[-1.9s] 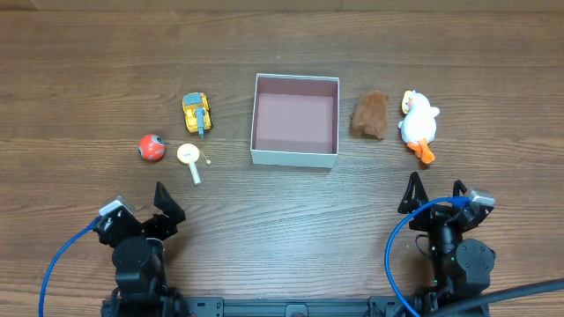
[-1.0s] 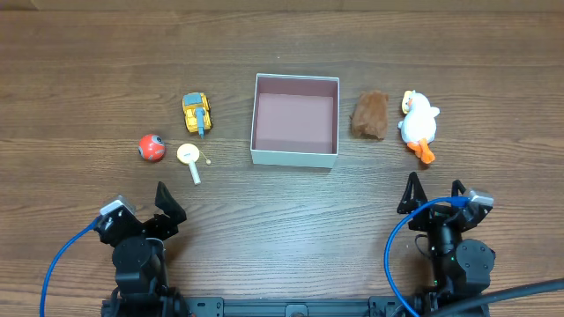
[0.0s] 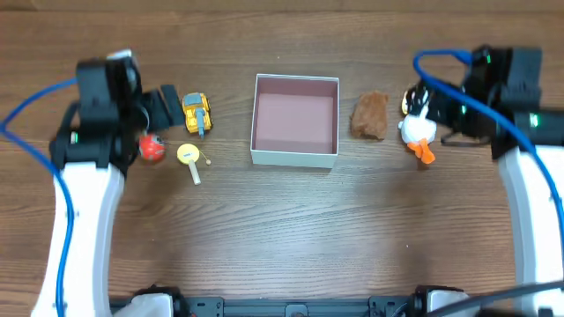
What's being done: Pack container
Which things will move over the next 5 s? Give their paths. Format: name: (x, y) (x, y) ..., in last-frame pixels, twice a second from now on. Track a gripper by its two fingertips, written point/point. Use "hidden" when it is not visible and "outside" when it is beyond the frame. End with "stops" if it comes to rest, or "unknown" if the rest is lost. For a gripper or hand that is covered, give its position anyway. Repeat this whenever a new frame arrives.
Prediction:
brown plush toy: (370, 115) (370, 115) (368, 109) (356, 77) (275, 107) (279, 114) (277, 108) (275, 107) (274, 121) stops
robot's right gripper: (408, 93)/(451, 107) (363, 105)/(403, 109) (369, 117)/(375, 118) (357, 80)/(365, 81) (273, 112)/(280, 112) (273, 115)/(289, 116) (270, 100)/(289, 98) (266, 109)/(286, 107) (252, 115)/(290, 111) (398, 41)/(445, 56) (408, 110)/(440, 126)

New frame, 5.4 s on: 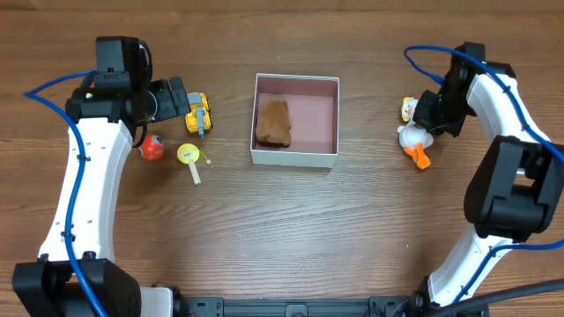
white plush duck: (416, 130) (340, 98) (322, 111) (319, 117) (318, 121) stops
yellow toy excavator: (196, 114) (196, 114) (196, 114) (196, 114) (197, 114) (197, 114) (197, 115) (211, 109) (245, 94) (281, 82) (305, 96)
robot's left gripper: (137, 110)/(182, 98) (137, 110)/(182, 98) (137, 110)/(182, 98) (137, 110)/(182, 98) (137, 110)/(182, 98) (147, 103)/(190, 91) (182, 109)/(212, 102) (185, 121)/(207, 115) (184, 112)/(200, 110) (275, 84)/(291, 94) (294, 93)/(311, 100)
robot's right gripper: (419, 128)/(420, 128) (347, 94)/(348, 94) (325, 106)/(326, 106) (314, 109)/(334, 113) (314, 91)/(354, 95) (432, 80)/(470, 105) (440, 84)/(476, 112) (439, 87)/(475, 115) (439, 90)/(474, 119) stops

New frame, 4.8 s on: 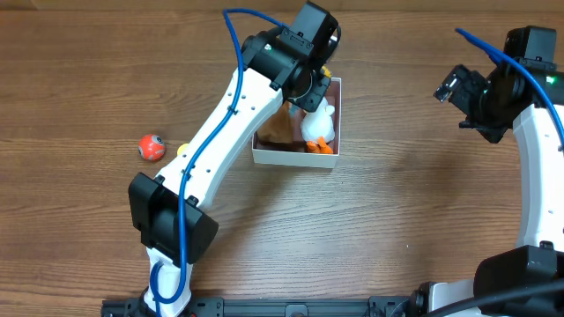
yellow toy excavator: (310, 87) (296, 109) (286, 129) (298, 136) (297, 142) stops
robot's left gripper: (298, 88)/(314, 96) (290, 106)/(306, 113) (276, 121)/(286, 134) (294, 120)/(296, 136) (293, 105)/(301, 145) (307, 121)/(307, 121) (274, 106)/(274, 106) (327, 121)/(329, 123) (318, 139)/(318, 139) (305, 111)/(311, 117) (282, 143)/(287, 147)

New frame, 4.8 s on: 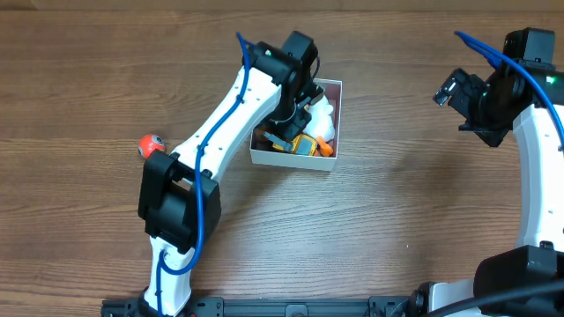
red ball: (152, 147) (152, 147) hidden (152, 147) hidden (152, 147) (152, 147) (186, 120) (333, 97) hidden (298, 108)
robot's left gripper: (285, 132)/(291, 136) (281, 142)/(290, 148) (200, 89)/(246, 104) (169, 144)/(207, 138) (166, 167)/(203, 160) (131, 146)/(172, 137) (145, 157)/(166, 152) (175, 104)/(195, 101) (322, 100)/(339, 111) (287, 102)/(317, 116) (207, 82)/(257, 102)

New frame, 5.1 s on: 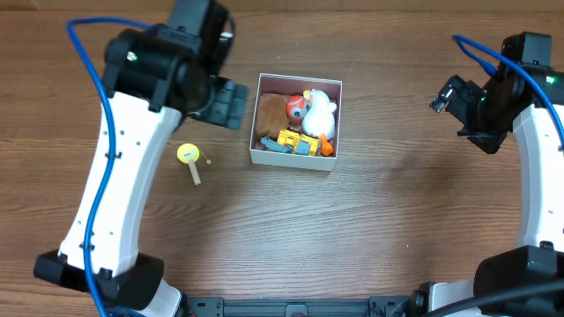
yellow rattle drum: (190, 159) (190, 159) hidden hidden hidden (226, 121) (226, 121) (226, 121) (274, 97) (311, 83) (307, 106)
robot's left gripper: (179, 102)/(231, 112) (187, 174)/(224, 164) (192, 181)/(221, 172) (201, 176)/(205, 175) (237, 96)/(237, 96) (204, 105)/(228, 103) (217, 135)/(238, 136) (217, 136)/(228, 137) (218, 113)/(219, 113) (306, 99)/(308, 99) (263, 97)/(307, 101)

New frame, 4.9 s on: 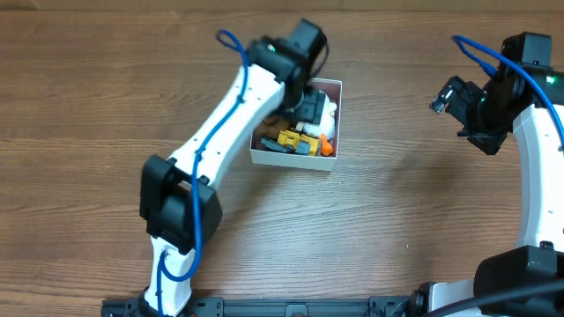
robot's left gripper: (278, 115)/(314, 119) (101, 72)/(150, 50) (73, 78)/(121, 52) (73, 79)/(121, 52) (73, 79)/(121, 52) (73, 79)/(121, 52) (73, 79)/(121, 52) (73, 79)/(121, 52) (80, 40)/(135, 15) (113, 148)/(162, 130) (140, 186)/(182, 175)
robot's right gripper: (432, 108)/(469, 136) (432, 108)/(469, 137) (432, 108)/(468, 137) (432, 59)/(485, 70) (429, 162)/(478, 170) (408, 187)/(452, 191) (404, 192)/(447, 196) stops

